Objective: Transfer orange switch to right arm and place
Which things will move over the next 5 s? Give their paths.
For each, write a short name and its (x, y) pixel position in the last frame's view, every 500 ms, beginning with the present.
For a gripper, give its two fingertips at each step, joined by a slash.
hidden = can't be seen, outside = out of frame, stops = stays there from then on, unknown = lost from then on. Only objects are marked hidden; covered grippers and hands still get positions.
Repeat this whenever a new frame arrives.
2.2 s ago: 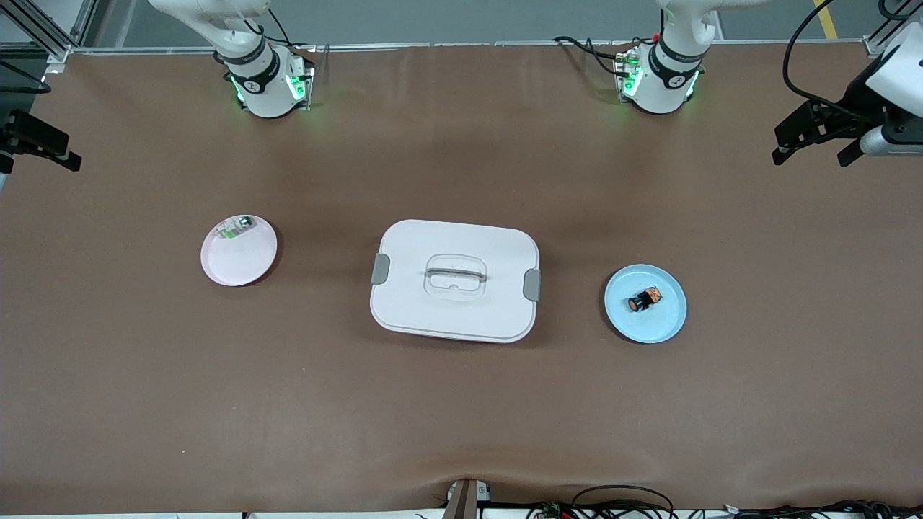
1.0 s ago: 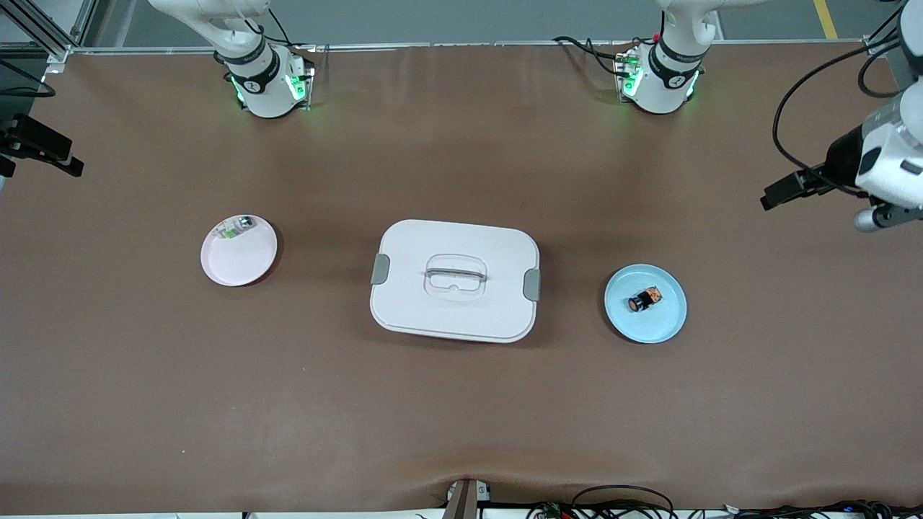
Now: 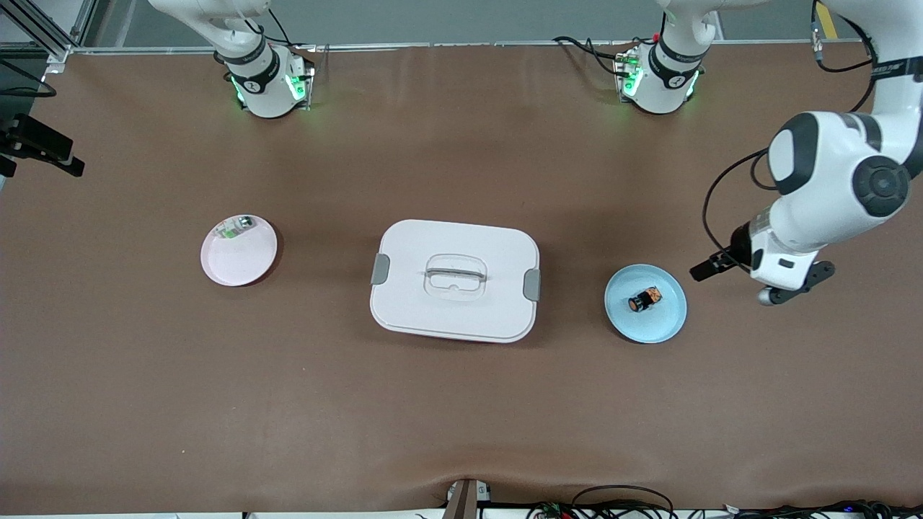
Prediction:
orange and black switch: (645, 298) (645, 298) (645, 298) (645, 298) (645, 298) (645, 298) (644, 299) (644, 297) (655, 266) (625, 192) (563, 134)
robot's left gripper: (695, 275)/(731, 255) (667, 284)/(701, 267) (647, 291)/(680, 274) (640, 304)/(673, 287) (634, 309)/(665, 291) (630, 307)/(662, 289) (629, 304)/(657, 288) (632, 305)/(655, 291) (646, 271)/(672, 252) (606, 205)/(634, 181) (542, 158)/(564, 129)

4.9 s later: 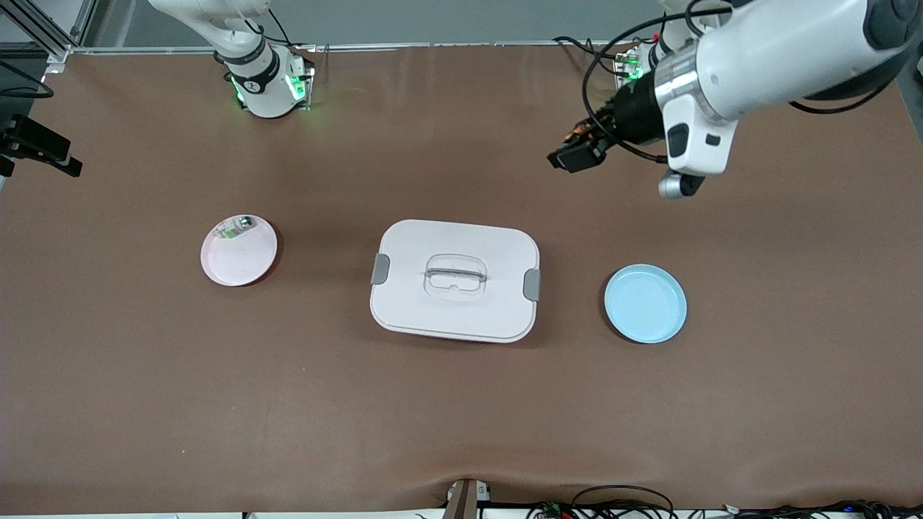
orange and black switch: (574, 140) (510, 111) (449, 93) (403, 99) (385, 111) stops
robot's left gripper: (553, 161)/(577, 133) (491, 147)/(505, 114) (431, 121)/(436, 82) (393, 138)/(395, 96) (373, 144)/(377, 103) stops
robot's right gripper: (14, 170)/(77, 170) (14, 172)/(77, 173) (67, 216)/(124, 213) (125, 201)/(166, 184) (206, 174)/(241, 157) (300, 145)/(336, 132) (352, 115)/(392, 105) (362, 110)/(403, 99) (367, 115)/(409, 104) (385, 115)/(405, 109) (385, 115)/(404, 109)

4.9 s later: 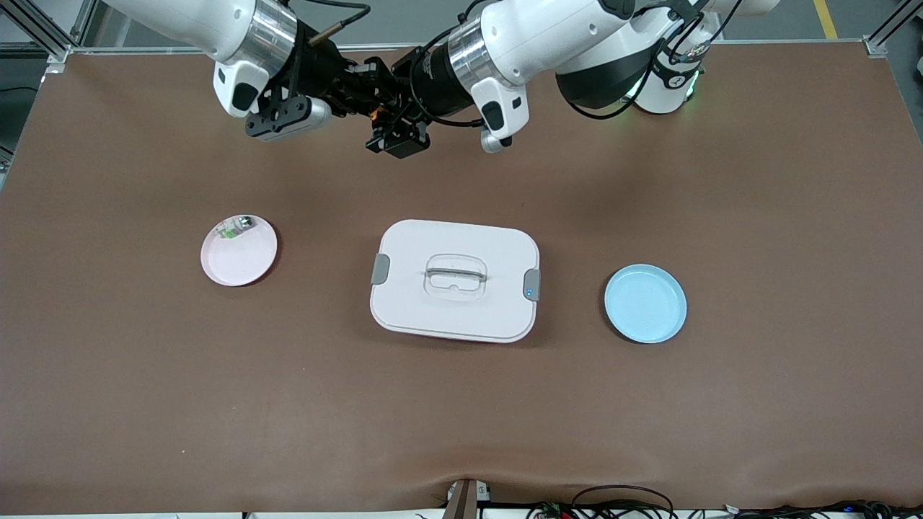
orange and black switch: (384, 110) (385, 110) (386, 113) (368, 147) (344, 177) (286, 186) (239, 196) (220, 211) (235, 225) (240, 234) (244, 243)
robot's left gripper: (370, 146)/(374, 106) (371, 149)/(376, 96) (372, 151)/(377, 98) (378, 138)/(386, 87) (396, 109)/(422, 74) (477, 90)/(527, 78) (642, 136)/(698, 129) (790, 172)/(848, 169) (803, 200)/(857, 198) (807, 209)/(862, 207) (805, 213)/(861, 211)
robot's right gripper: (385, 115)/(404, 109) (390, 116)/(406, 112) (393, 123)/(408, 119) (384, 145)/(400, 136) (323, 175)/(335, 160) (266, 188)/(274, 171) (218, 201)/(224, 185) (202, 216)/(206, 202) (218, 231)/(221, 219) (225, 239)/(229, 227) (229, 248)/(232, 236)

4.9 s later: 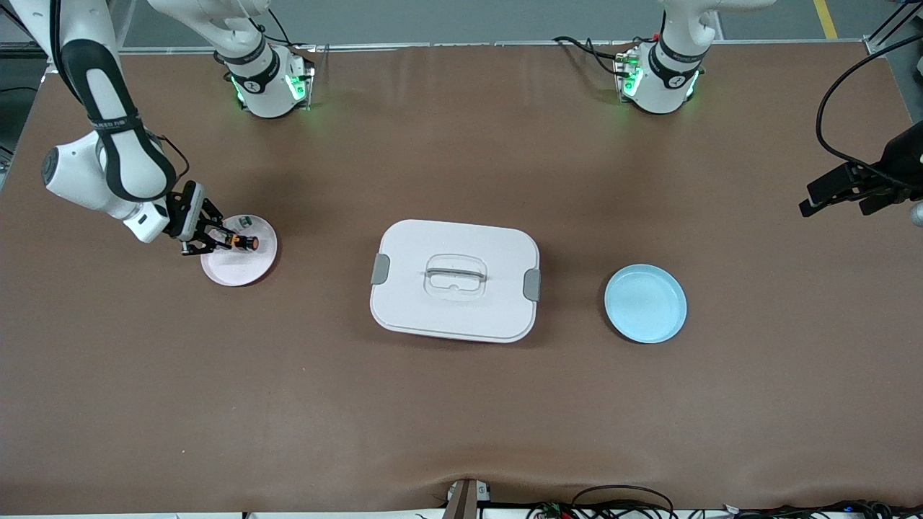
robot's left gripper: (805, 212)/(860, 210) (797, 201)/(856, 203) (808, 191)/(868, 192) (814, 193)/(874, 193) (800, 189)/(865, 191) (800, 187)/(864, 188) stops
robot's right gripper: (228, 247)/(231, 235) (229, 252)/(232, 240) (220, 262)/(228, 233) (216, 271)/(227, 235) (187, 274)/(195, 234) (131, 260)/(146, 217) (115, 227)/(149, 196) (82, 208)/(136, 205) (23, 185)/(86, 191) (29, 183)/(83, 188) (26, 178)/(85, 184)

